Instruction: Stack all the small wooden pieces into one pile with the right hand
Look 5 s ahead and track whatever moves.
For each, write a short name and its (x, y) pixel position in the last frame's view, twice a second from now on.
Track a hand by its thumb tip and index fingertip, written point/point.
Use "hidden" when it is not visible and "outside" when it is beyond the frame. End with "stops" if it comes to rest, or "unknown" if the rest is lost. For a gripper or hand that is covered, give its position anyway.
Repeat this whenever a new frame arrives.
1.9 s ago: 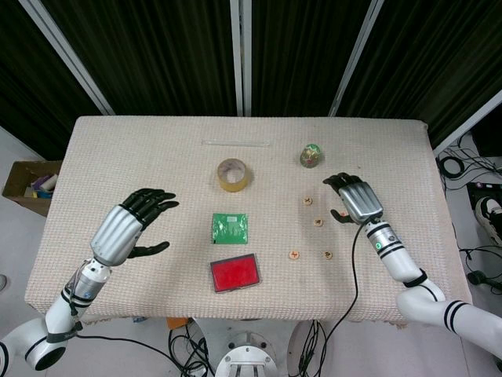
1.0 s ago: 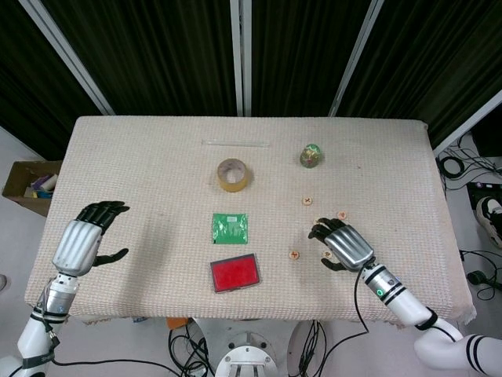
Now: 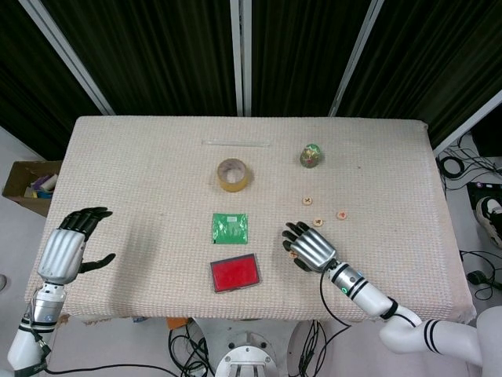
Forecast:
round wooden piece with red cross mark: (293, 254) (310, 234) (316, 223) stops
round wooden piece with black character: hidden (328, 255) (328, 255) (328, 255) (328, 255) (328, 255) (328, 255) (328, 255) (328, 255) (327, 254) (329, 241)
right robot hand: (295, 260)/(287, 250) (310, 241)/(304, 230) (316, 228)/(311, 218) (318, 226)/(313, 216) (319, 227)/(315, 217) (320, 227)/(315, 216) (325, 227)/(318, 214) (333, 239)/(325, 224) (336, 265)/(327, 250) (330, 262)/(322, 249) (329, 248)/(323, 236)

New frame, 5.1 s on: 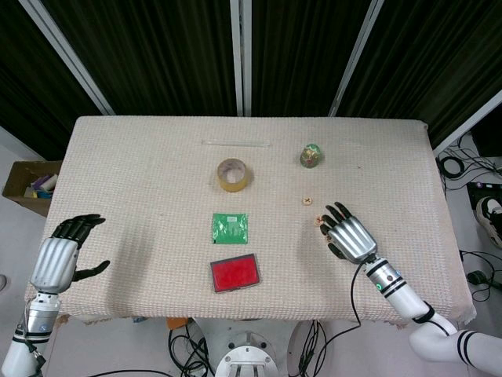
round wooden piece with black character: (329, 238) (329, 219) (321, 219) stops
right robot hand: (329, 244)/(324, 233) (328, 225)/(323, 214) (321, 224)/(316, 214) (320, 225)/(315, 215) (320, 225)/(315, 215) (322, 225)/(315, 214) (326, 226)/(318, 213) (327, 229)/(318, 215) (336, 224)/(329, 210) (347, 222)/(341, 208) (343, 221)/(339, 209)

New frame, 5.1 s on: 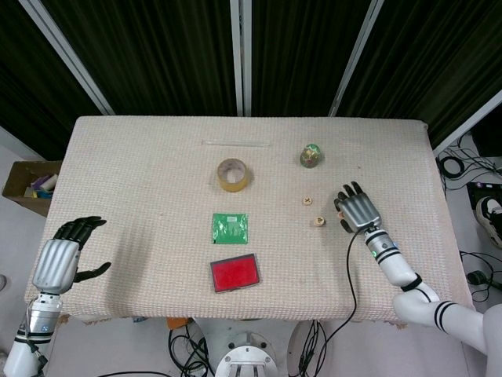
round wooden piece with red character: (342, 215) (334, 217) (322, 219) stops
left robot hand: (110, 263)/(106, 221) (110, 263)/(106, 221) (108, 264)/(104, 222) (109, 265)/(104, 222) (108, 265)/(104, 223) (108, 265)/(104, 223) (107, 265)/(102, 224) (105, 266)/(100, 224) stops
right robot hand: (342, 221)/(338, 210) (334, 222)/(329, 212) (322, 225)/(312, 211) (322, 225)/(312, 210) (321, 225)/(311, 210) (323, 225)/(312, 210) (322, 210)/(312, 194) (316, 204)/(303, 185) (311, 204)/(299, 185) stops

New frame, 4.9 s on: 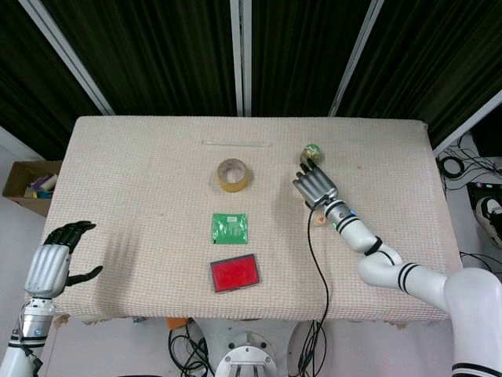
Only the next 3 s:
right robot hand: (306, 202)/(294, 183) (318, 218)/(306, 200) (323, 225)/(309, 207) (323, 225)/(309, 207) (324, 225)/(309, 207) (325, 225)/(309, 205) (360, 224)/(349, 191)

